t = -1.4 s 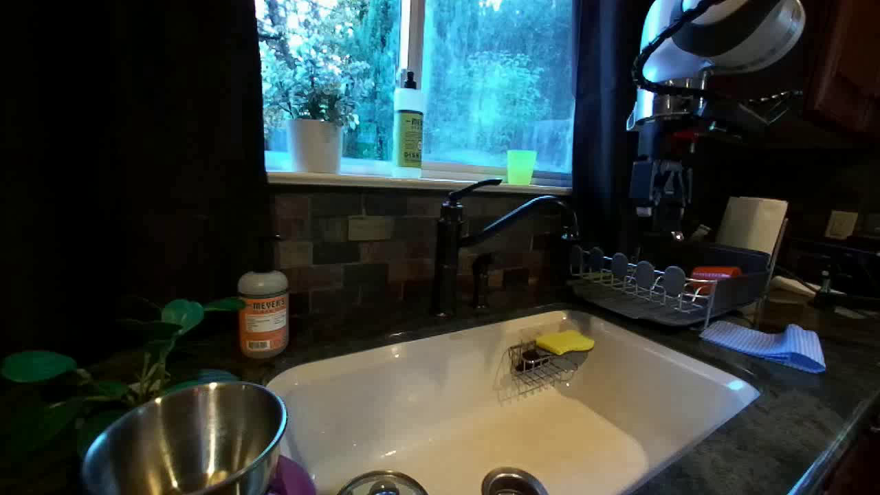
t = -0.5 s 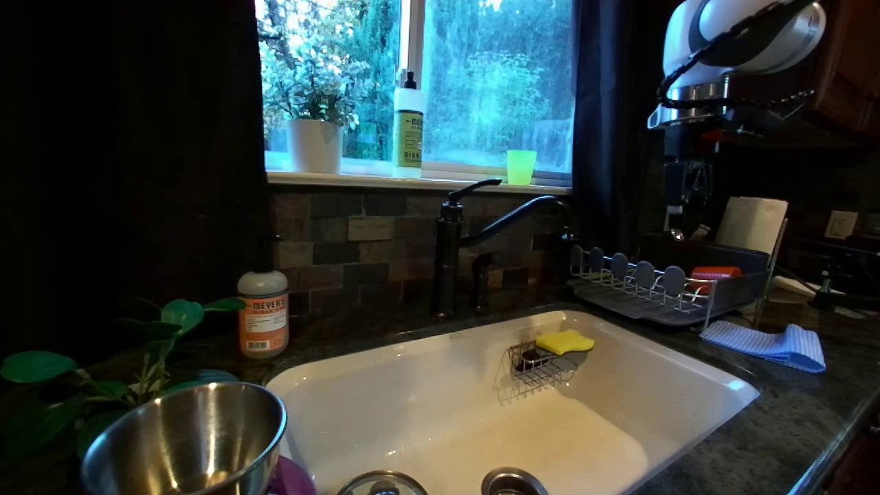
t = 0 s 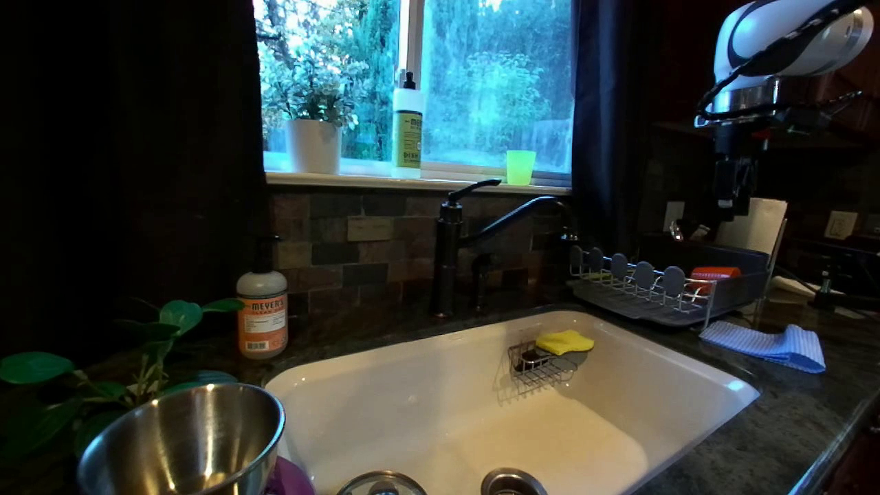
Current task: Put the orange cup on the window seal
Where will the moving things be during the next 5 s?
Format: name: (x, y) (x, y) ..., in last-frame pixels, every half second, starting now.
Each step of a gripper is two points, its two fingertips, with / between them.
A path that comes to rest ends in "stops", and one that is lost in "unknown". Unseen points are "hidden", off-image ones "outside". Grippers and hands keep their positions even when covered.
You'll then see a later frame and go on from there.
gripper: (741, 215)/(728, 221) (738, 209)/(735, 217) (732, 194)/(752, 200) (721, 200)/(749, 205) (705, 213)/(734, 227) (712, 232)/(745, 246) (715, 234)/(749, 248) (721, 234)/(757, 248) (721, 243)/(757, 259) (714, 250)/(745, 267) (710, 253)/(743, 270)

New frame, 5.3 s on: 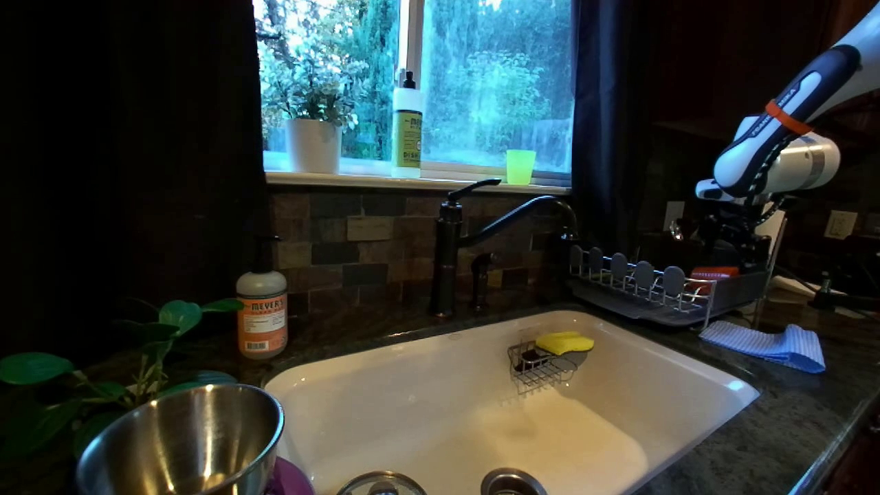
orange cup: (714, 283) (712, 281) (710, 277) (712, 275) (704, 256) (704, 235) (729, 219) (749, 202) (702, 174) (625, 139) (582, 126)
gripper: (708, 256)/(742, 273) (695, 250)/(726, 269) (680, 247)/(702, 265) (706, 260)/(712, 265) (705, 248)/(706, 249) (691, 221)/(693, 222) (725, 211)/(728, 212) (729, 189)/(732, 190) (695, 171)/(698, 171) (596, 117)/(598, 118) (579, 115)/(581, 116)

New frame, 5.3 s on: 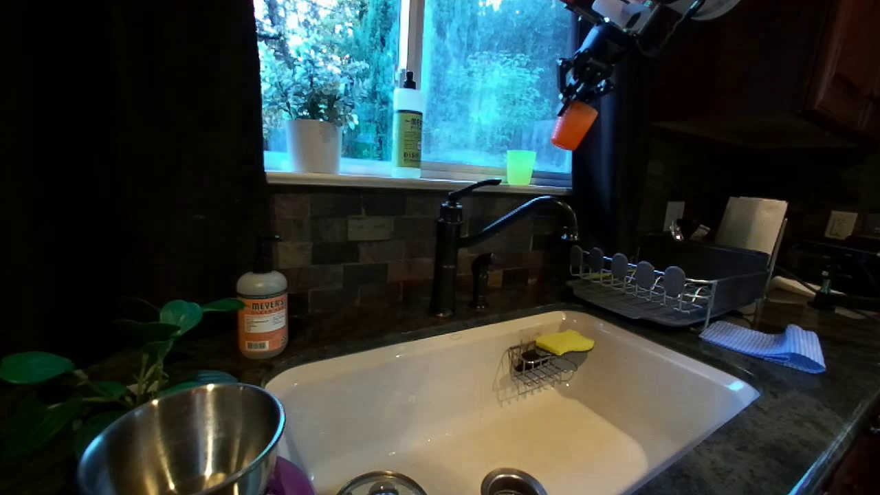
orange cup: (573, 125) (533, 137) (517, 144) (503, 152) (503, 154) (502, 155) (501, 157) (498, 161) stops
gripper: (559, 114)/(561, 115) (520, 126)/(522, 127) (488, 142)/(490, 142) (480, 146)/(482, 146) (493, 147)/(495, 147) (492, 148)/(494, 148) (489, 149)/(491, 149) (487, 157)/(489, 157) (483, 155)/(485, 155) (478, 160)/(483, 159) (470, 163)/(491, 159)

